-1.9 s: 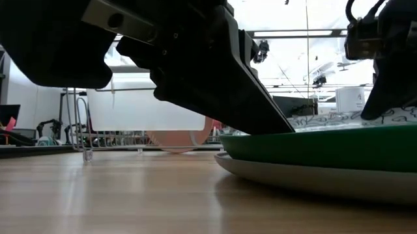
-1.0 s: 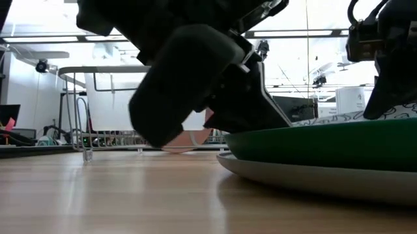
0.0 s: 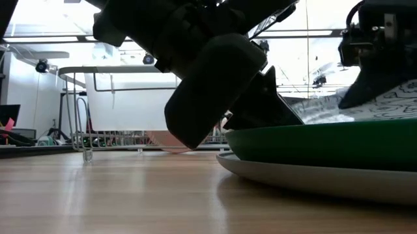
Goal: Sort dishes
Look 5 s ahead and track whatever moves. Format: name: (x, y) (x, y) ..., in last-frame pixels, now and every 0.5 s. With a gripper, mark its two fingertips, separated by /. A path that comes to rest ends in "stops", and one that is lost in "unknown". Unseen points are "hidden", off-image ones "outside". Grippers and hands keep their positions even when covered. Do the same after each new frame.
white floral-patterned plate: (364, 118) (357, 104) (339, 60) (280, 5) (242, 1) (223, 26) (203, 51) (186, 74) (184, 85) (183, 100) (181, 106)
robot's left gripper: (311, 140)/(311, 140) (311, 74)/(311, 74) outside outside outside (119, 2)/(119, 2) (114, 9)/(114, 9) (113, 13)/(113, 13) (111, 18)/(111, 18) stops
robot's right gripper: (347, 119)/(347, 120) (352, 90)/(352, 91) (328, 28)/(328, 28) outside outside (226, 15)/(226, 15) (207, 30)/(207, 30) (199, 49)/(199, 49) (195, 59)/(195, 59) (193, 72)/(193, 72) (191, 82)/(191, 83)

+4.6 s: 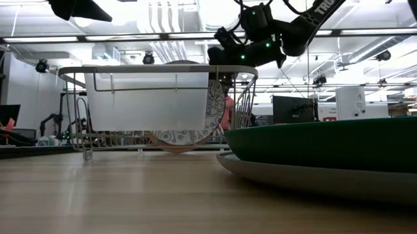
white floral-patterned plate: (182, 103) (181, 107) (179, 110) stops
robot's left gripper: (111, 18)/(111, 18) (112, 19)/(112, 19) (112, 19)/(112, 19) (112, 20)/(112, 20) (112, 20)/(112, 20) (112, 20)/(112, 20) (118, 11)/(118, 11) outside (161, 3)/(161, 3) (208, 22)/(208, 22) (255, 72)/(255, 72)
robot's right gripper: (192, 75)/(192, 75) (191, 83)/(192, 84) (190, 85)/(193, 86) (192, 91)/(198, 92) (198, 98)/(206, 99) (213, 94)/(220, 94) (242, 76)/(248, 79) (301, 67)/(299, 82) (368, 73)/(372, 95) outside outside

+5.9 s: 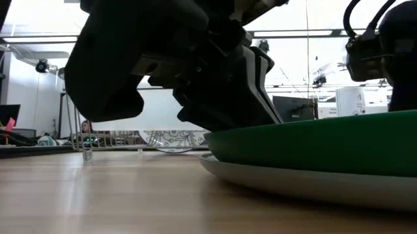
red patterned plate: hidden hidden (342, 127) (328, 114) (320, 101) (320, 98) (313, 85) (296, 74) (301, 62) (319, 45) (304, 36)
green plate: (347, 144) (339, 146) (337, 148) (338, 144) (342, 139) (340, 139) (344, 140) (349, 146) stops
robot's left gripper: (294, 160)/(294, 160) (311, 165)/(311, 165) (319, 122)/(319, 122) outside (242, 36)/(246, 23) (222, 41)/(228, 19) (240, 40)/(248, 19) (246, 39)/(248, 33) (253, 28)/(253, 27) (268, 4)/(268, 3) outside
robot's right gripper: (388, 148)/(393, 162) (361, 155)/(362, 157) (358, 122)/(358, 122) (340, 100)/(339, 100) (321, 57)/(321, 57) (321, 58)/(321, 58) (316, 35)/(316, 35) (313, 27)/(313, 27) (317, 24)/(315, 27) (323, 21)/(319, 30) (316, 7)/(316, 9)

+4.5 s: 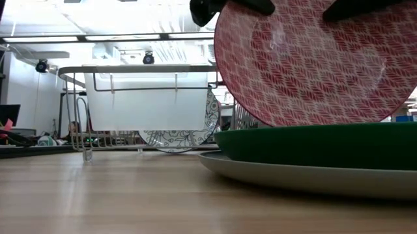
red patterned plate: (319, 45) (304, 36) (267, 10) (232, 16) (206, 40) (193, 64) (189, 70) (185, 86) (182, 89) (174, 79) (167, 79)
wire dish rack with white caddy: (159, 109) (159, 109) (159, 109) (159, 109) (159, 109) (159, 109) (159, 109) (159, 109) (151, 108) (147, 106) (147, 106)
robot's left gripper: (268, 4)/(268, 3) outside outside outside outside outside outside outside outside stops
robot's right gripper: (323, 21)/(319, 30) (316, 7)/(316, 9) outside (244, 11)/(244, 12) (220, 31)/(221, 31) (207, 53)/(207, 54) (205, 57)/(205, 58) (199, 72)/(199, 73) (194, 70)/(195, 71) (191, 65)/(191, 65) (184, 63)/(184, 64)

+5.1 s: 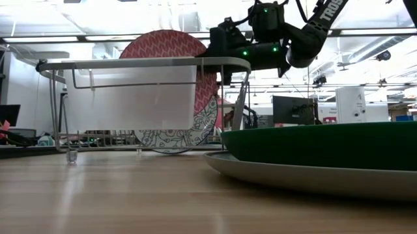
red patterned plate: (166, 79) (171, 97) (173, 110) stops
green plate: (355, 145) (355, 145) (355, 145) (355, 145) (355, 145) (355, 145) (355, 145) (355, 145) (356, 143) (326, 109) (275, 53)
wire dish rack with white caddy: (147, 106) (157, 109) (162, 110) stops
robot's left gripper: outside outside outside outside outside outside (138, 19)/(135, 22) (136, 22)/(134, 26) (137, 21)/(135, 25) (137, 21)/(135, 25) (134, 13)/(134, 20)
robot's right gripper: (184, 65)/(184, 65) (185, 82)/(186, 83) (185, 81)/(187, 83) (196, 74)/(200, 79) (231, 71)/(234, 77) (284, 89)/(282, 97) (308, 128)/(304, 132) (313, 145)/(310, 146) (311, 143)/(310, 143) (308, 106)/(308, 106) (291, 28)/(291, 28)

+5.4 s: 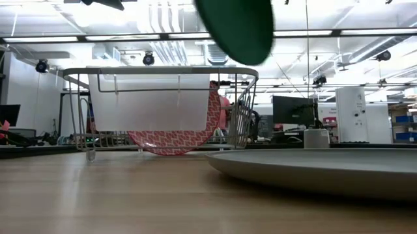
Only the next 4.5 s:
green plate: (233, 8) (203, 22) (172, 36) (141, 49) (141, 62) (139, 73) (137, 84) (137, 86) (137, 87) (141, 90)
robot's left gripper: (122, 2)/(124, 11) outside/(110, 2) outside stops
robot's right gripper: outside outside outside outside (150, 5)/(150, 5) (146, 16)/(146, 16) (141, 33)/(141, 33) (141, 36)/(140, 30) (143, 41)/(141, 29) (146, 45)/(143, 28)

